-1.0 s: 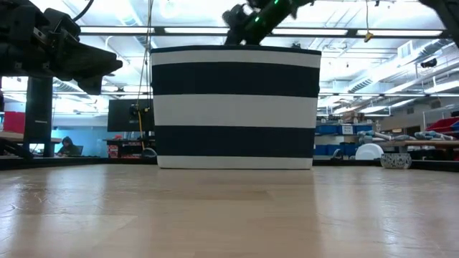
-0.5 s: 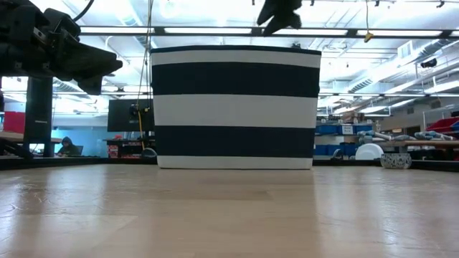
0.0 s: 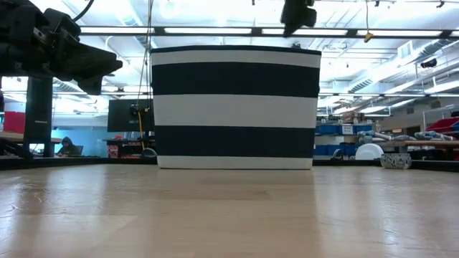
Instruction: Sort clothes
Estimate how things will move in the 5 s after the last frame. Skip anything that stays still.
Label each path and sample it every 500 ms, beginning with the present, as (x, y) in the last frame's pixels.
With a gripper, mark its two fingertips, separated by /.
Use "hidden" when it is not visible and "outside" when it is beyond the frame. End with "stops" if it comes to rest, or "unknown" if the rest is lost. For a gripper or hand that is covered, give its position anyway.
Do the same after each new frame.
robot's right gripper: (282, 24)/(284, 37) (357, 114)/(348, 119) (335, 116)/(331, 128) (342, 67)/(334, 83) (353, 47)/(343, 64) (357, 58)/(350, 74) (356, 72)/(350, 84) (349, 86)/(350, 94) stops

